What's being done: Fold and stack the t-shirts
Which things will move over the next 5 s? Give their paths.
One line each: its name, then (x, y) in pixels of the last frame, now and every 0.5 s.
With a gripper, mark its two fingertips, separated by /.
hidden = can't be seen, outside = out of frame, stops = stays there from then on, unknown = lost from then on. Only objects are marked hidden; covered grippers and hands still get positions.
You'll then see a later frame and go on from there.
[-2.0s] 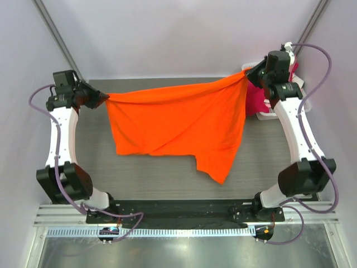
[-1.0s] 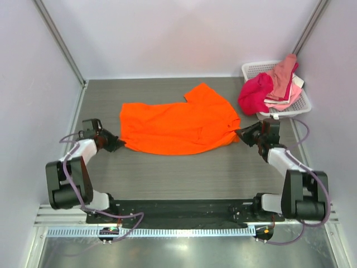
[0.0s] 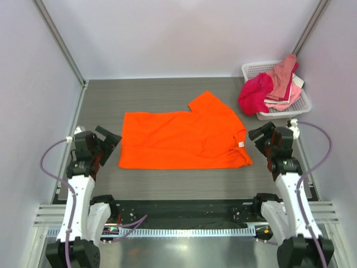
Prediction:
robot's left gripper: (111, 152)/(121, 137) (117, 126)/(127, 113) (119, 119)/(129, 107) (120, 115)/(130, 103) (124, 113)/(134, 102) (127, 110)/(133, 104) (126, 114)/(131, 109) (128, 114)/(129, 114) (127, 117)/(127, 117) (126, 116)/(126, 116) (123, 115)/(123, 115)
robot's right gripper: (250, 132)/(258, 142) (223, 101)/(234, 106) (210, 86)/(220, 89) (207, 90)/(214, 92) (207, 93)/(207, 93) (213, 92)/(213, 92) (215, 92)/(215, 92) (216, 93)/(216, 93) (218, 94)/(218, 94) (226, 87)/(226, 87) (229, 95)/(229, 95)

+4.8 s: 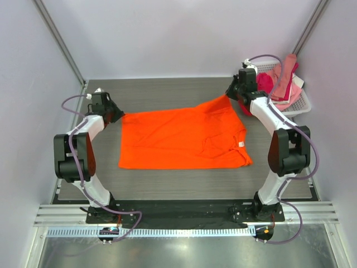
orange t-shirt: (185, 137) (184, 142) (184, 145) (184, 148) (184, 148) (184, 148) (182, 147) (179, 149) stops
robot's left gripper: (124, 113)/(124, 113) (124, 117)/(124, 117) (123, 129)/(123, 129) (121, 136)/(121, 136) (110, 136)/(120, 126) (127, 137)/(137, 129) (123, 136)/(131, 127) (120, 138)/(129, 128) (115, 139)/(126, 129) (131, 133)/(143, 125) (172, 139)/(185, 136)
robot's right gripper: (228, 91)/(228, 91) (234, 112)/(234, 112) (233, 134)/(233, 134) (232, 148)/(235, 148) (225, 148)/(235, 152) (210, 136)/(219, 137) (202, 145)/(208, 145) (192, 164)/(201, 163) (203, 141)/(211, 142) (207, 158)/(211, 158) (211, 155)/(215, 155)

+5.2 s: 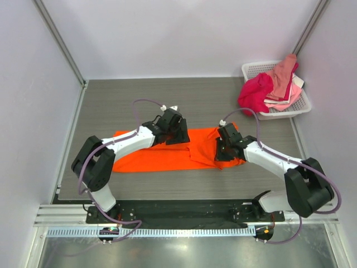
orange t-shirt: (177, 150) (176, 150) (175, 150) (173, 138) (169, 124) (169, 124) (173, 127) (181, 133) stops
robot's left gripper: (179, 141)/(190, 140) (186, 143)/(195, 141) (149, 126)/(164, 121) (133, 136)/(148, 129) (148, 152)/(163, 152) (161, 165)/(171, 169) (176, 173)/(176, 173) (187, 176)/(204, 182) (146, 166)/(160, 163) (149, 177)/(156, 174) (156, 177)/(156, 177)
robot's right gripper: (215, 159)/(216, 159) (214, 164)/(217, 164) (218, 158)/(230, 163) (210, 121)/(220, 127) (204, 105)/(220, 111) (207, 127)/(222, 132) (210, 123)/(224, 129) (229, 140)/(244, 148) (201, 169)/(213, 173) (193, 178)/(199, 180) (196, 180)/(196, 180)

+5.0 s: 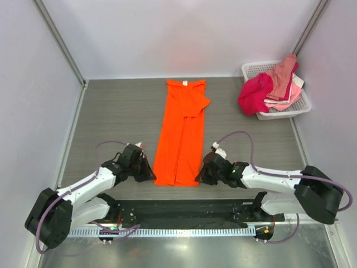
orange t-shirt: (181, 133) (186, 132) (187, 118) (186, 114) (185, 113) (185, 113) (185, 113) (185, 118) (184, 127) (184, 139) (184, 135)
robot's left gripper: (156, 177)/(156, 177) (165, 177)/(165, 177) (168, 130)/(168, 130) (169, 106)/(169, 106) (157, 123)/(168, 114) (162, 144)/(169, 139) (166, 140)/(167, 138) (164, 138)/(164, 138) (165, 152)/(165, 152) (165, 146)/(165, 146) (159, 119)/(165, 114)
robot's right gripper: (196, 180)/(196, 180) (206, 175)/(206, 175) (212, 133)/(212, 133) (203, 112)/(203, 112) (203, 121)/(214, 127) (201, 141)/(207, 143) (204, 142)/(204, 142) (207, 142)/(207, 142) (211, 151)/(211, 151) (212, 143)/(212, 143) (200, 110)/(212, 115)

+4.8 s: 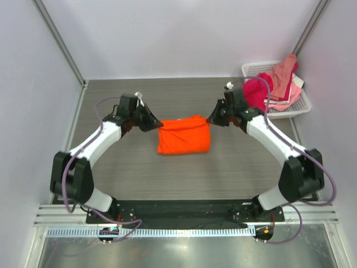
orange t-shirt: (184, 136) (184, 134) (184, 134) (155, 131) (114, 126) (113, 126) (113, 126) (112, 127) (106, 132) (96, 138) (92, 140)
robot's left gripper: (162, 124)/(162, 124) (151, 132)/(163, 121) (163, 134)/(170, 128) (130, 129)/(130, 129) (94, 121)/(109, 108) (135, 122)/(147, 115) (140, 116)/(147, 109) (140, 120)/(141, 113) (127, 127)/(127, 119) (115, 137)/(119, 124) (120, 123)/(134, 112)
robot's right gripper: (209, 120)/(209, 120) (202, 117)/(215, 121) (204, 124)/(216, 128) (206, 126)/(216, 130) (205, 126)/(215, 131) (208, 123)/(216, 127) (208, 124)/(215, 127) (208, 125)/(214, 127) (208, 125)/(214, 127) (208, 125)/(213, 127) (209, 124)/(218, 127)

